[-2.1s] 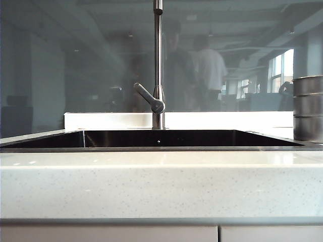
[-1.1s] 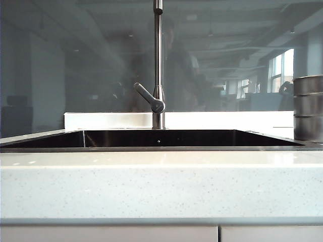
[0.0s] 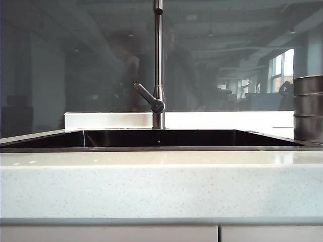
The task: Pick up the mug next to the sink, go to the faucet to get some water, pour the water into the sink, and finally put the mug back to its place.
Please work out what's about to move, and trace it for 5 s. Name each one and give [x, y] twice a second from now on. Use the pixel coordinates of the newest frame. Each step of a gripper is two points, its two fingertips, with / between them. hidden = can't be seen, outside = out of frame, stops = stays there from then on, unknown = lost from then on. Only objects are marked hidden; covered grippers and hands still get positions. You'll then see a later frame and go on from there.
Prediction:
stainless steel mug: [314, 109] [314, 109] [314, 109] [314, 104] [282, 59] [214, 37] [183, 47] [164, 53] [157, 46] [157, 42] [157, 39]
robot's left gripper: outside outside outside outside outside [55, 36]/[57, 35] [109, 69]/[112, 67] [129, 72]/[131, 69] [140, 81]/[143, 79] [142, 86]/[145, 83] [143, 86]/[145, 83]
robot's right gripper: outside outside outside outside [313, 57]/[314, 57] [238, 32]/[239, 32] [200, 47]/[201, 47] [177, 49]/[178, 49] [176, 44]/[177, 44] [176, 38]/[177, 38] [176, 35]/[177, 35]

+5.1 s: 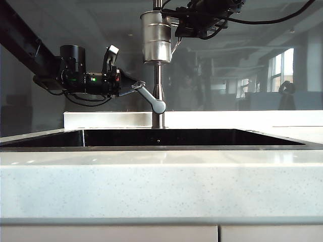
stainless steel mug: [157, 38] [157, 39] [158, 40] [158, 41] [158, 42] [159, 44] [170, 66] [195, 72] [201, 69] [199, 64] [200, 63]
robot's left gripper: [144, 86]/[146, 83] [145, 85]/[146, 82] [139, 85]/[140, 83] [139, 91]/[140, 89] [142, 92]/[145, 90] [141, 93]/[144, 91] [138, 93]/[142, 91] [133, 95]/[137, 93] stops
robot's right gripper: [176, 35]/[177, 35] [176, 35]/[177, 35] [176, 37]/[177, 37] [177, 37]/[178, 37] [177, 38]/[178, 38] [177, 39]/[178, 39] [185, 53]/[185, 53] [195, 52]/[195, 52] [189, 49]/[189, 48] [182, 44]/[182, 43] [181, 43]/[181, 42]

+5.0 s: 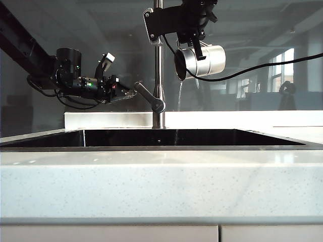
stainless steel mug: [200, 63] [197, 79] [250, 86] [297, 100] [296, 108] stops
robot's left gripper: [133, 95]/[137, 92] [133, 95]/[137, 92] [133, 95]/[136, 92] [133, 95]/[137, 92] [133, 95]/[137, 92] [133, 95]/[137, 92] [134, 95]/[137, 92] [124, 101]/[129, 94] [117, 85]/[117, 84] [92, 14]/[92, 13] outside
robot's right gripper: [181, 43]/[181, 42] [196, 62]/[196, 61] [290, 75]/[291, 75] [321, 85]/[322, 85] outside [318, 98]/outside [322, 100]/outside outside outside outside outside

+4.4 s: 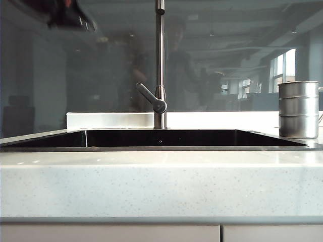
robot's left gripper: [96, 32]/[97, 31] outside outside outside outside outside outside outside outside outside outside

